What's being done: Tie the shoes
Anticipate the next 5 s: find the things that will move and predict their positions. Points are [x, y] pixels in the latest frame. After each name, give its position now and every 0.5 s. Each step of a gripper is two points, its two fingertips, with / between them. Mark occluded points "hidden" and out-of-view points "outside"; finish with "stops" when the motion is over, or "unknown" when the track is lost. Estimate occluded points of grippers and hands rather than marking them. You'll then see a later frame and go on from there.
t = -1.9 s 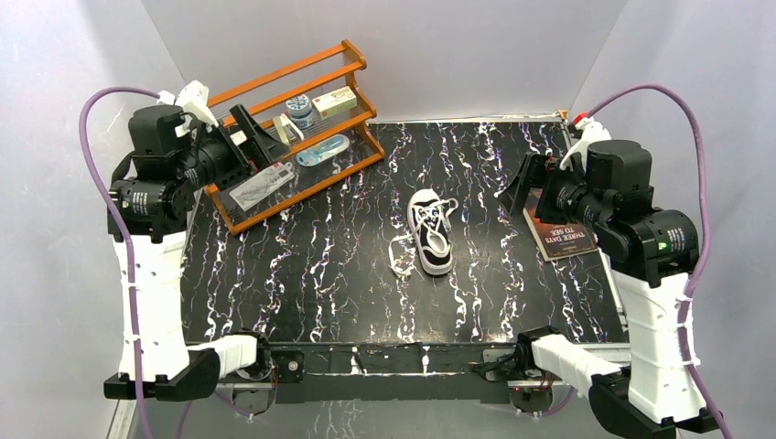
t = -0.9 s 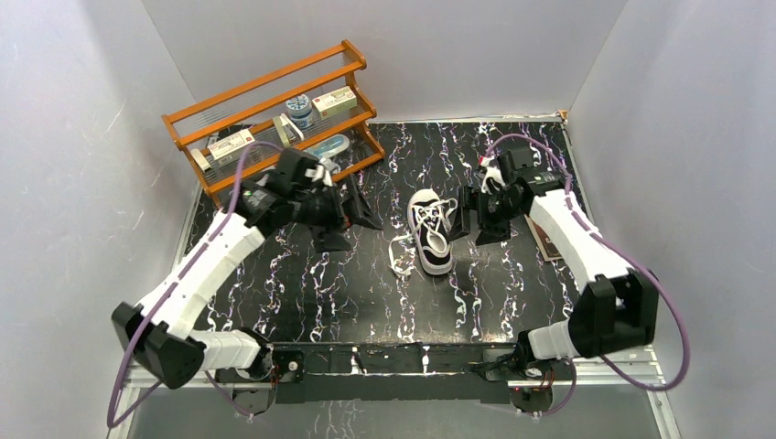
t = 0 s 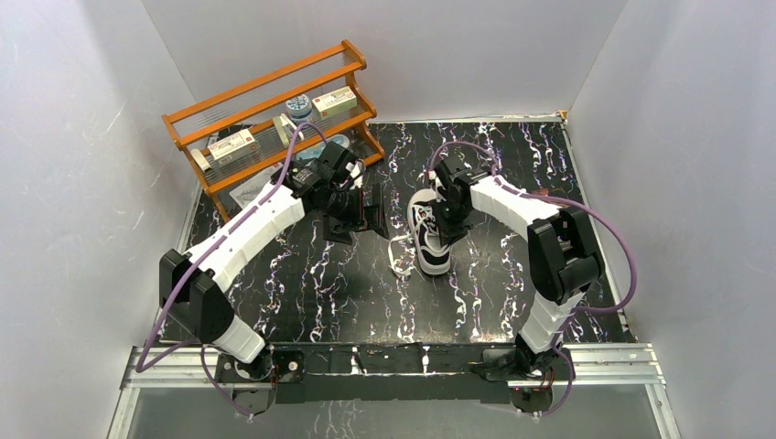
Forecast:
black sneaker with white laces: [430, 232] [427, 254] [424, 269] [420, 271] [421, 272] [419, 273] stops
robot's left gripper: [353, 242]/[388, 236] [351, 240]/[384, 236] [350, 258]/[382, 252] [363, 263]/[390, 268] [368, 260]/[386, 279] [390, 262]/[397, 277] [396, 270]/[397, 273] [395, 262]/[396, 263] [403, 263]/[403, 264] stops
robot's right gripper: [442, 246]/[445, 245] [430, 273]/[430, 272] [439, 278]/[440, 278] [437, 282]/[438, 282] [438, 282]/[440, 281] [432, 285]/[434, 285] [432, 286]/[434, 286] [431, 285]/[435, 284] [441, 253]/[465, 253] [453, 237]/[473, 227] [446, 249]/[457, 255]

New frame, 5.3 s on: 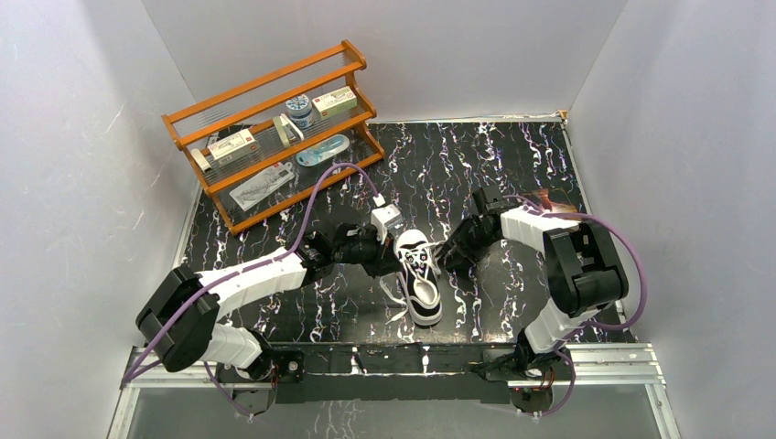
robot's left gripper: [403, 267]/[404, 268] [403, 267]/[404, 268] [407, 264]/[407, 265] [413, 259]/[413, 260] [418, 256]/[419, 257] [418, 254]/[419, 255] [421, 254]/[422, 255] [422, 253]/[424, 258] [426, 252]/[427, 253] [425, 254]/[425, 255] [422, 257]/[422, 258]
robot's right gripper: [438, 256]/[448, 266] [441, 256]/[443, 259] [451, 240]/[451, 240] [432, 226]/[432, 226] [426, 221]/[426, 221] [426, 220]/[426, 220] [425, 220]/[425, 220] [424, 221]/[424, 221] [422, 221]/[422, 221] [406, 206]/[406, 206] [373, 239]/[373, 239]

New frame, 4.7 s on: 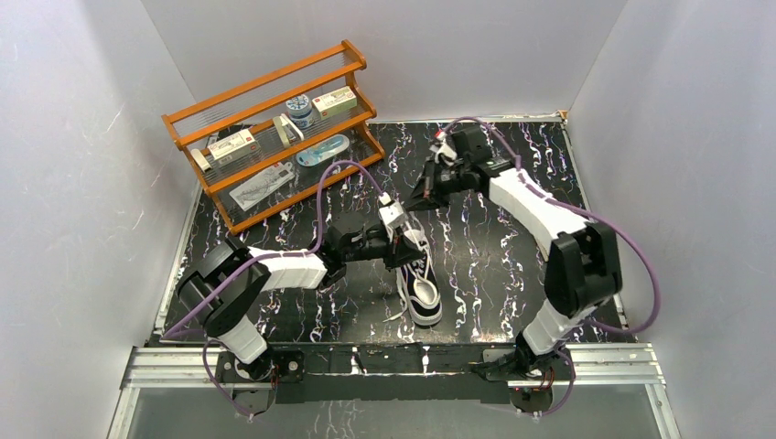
robot's right gripper: [401, 208]/[401, 208] [372, 239]/[372, 239] [378, 232]/[391, 238] [421, 244]/[436, 237] [392, 320]/[385, 299] [399, 317]/[391, 302] [405, 323]/[396, 309] [389, 309]/[389, 309] [413, 249]/[413, 249] [438, 218]/[438, 218] [441, 234]/[441, 234]

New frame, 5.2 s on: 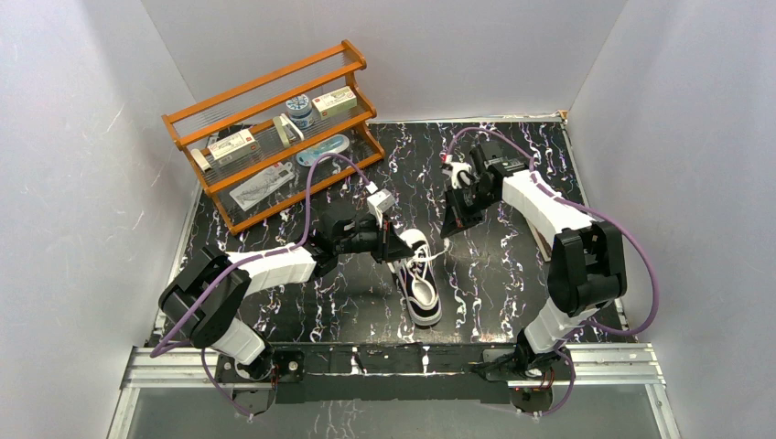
robot's right gripper: [441, 236]/[441, 236] [438, 239]/[438, 239] [449, 220]/[449, 220] [453, 188]/[453, 188] [447, 190]/[447, 190] [445, 228]/[458, 224] [437, 256]/[437, 239] [426, 254]/[425, 242] [425, 258]/[424, 250] [423, 248]/[423, 248] [414, 248]/[414, 248]

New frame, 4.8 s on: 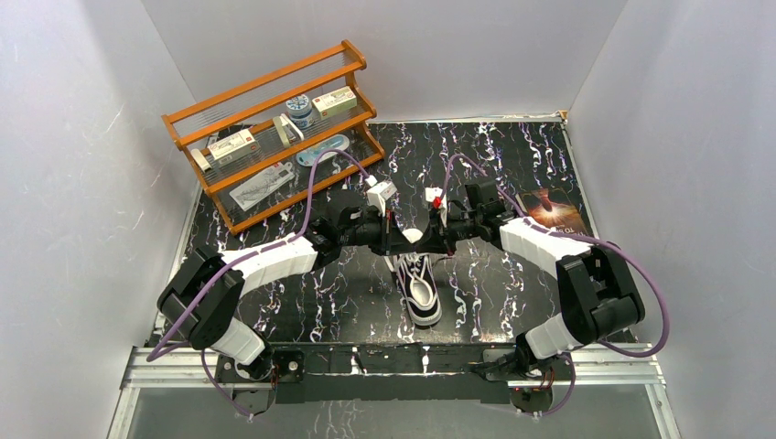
robot's left gripper: [413, 247]/[414, 247] [413, 247]/[414, 248] [415, 246]/[416, 247] [399, 240]/[409, 242] [388, 255]/[394, 258] [405, 263]/[411, 267] [408, 260]/[414, 264] [415, 258]/[415, 259] [411, 266]/[411, 266] [417, 263]/[417, 263] [415, 259]/[415, 259]
robot's right gripper: [413, 249]/[413, 249] [410, 260]/[410, 260] [407, 262]/[407, 262] [407, 264]/[407, 264] [410, 261]/[410, 261] [410, 261]/[410, 261] [411, 262]/[411, 262] [412, 263]/[412, 263] [418, 248]/[430, 233] [425, 264]/[431, 241] [416, 279]/[416, 259]

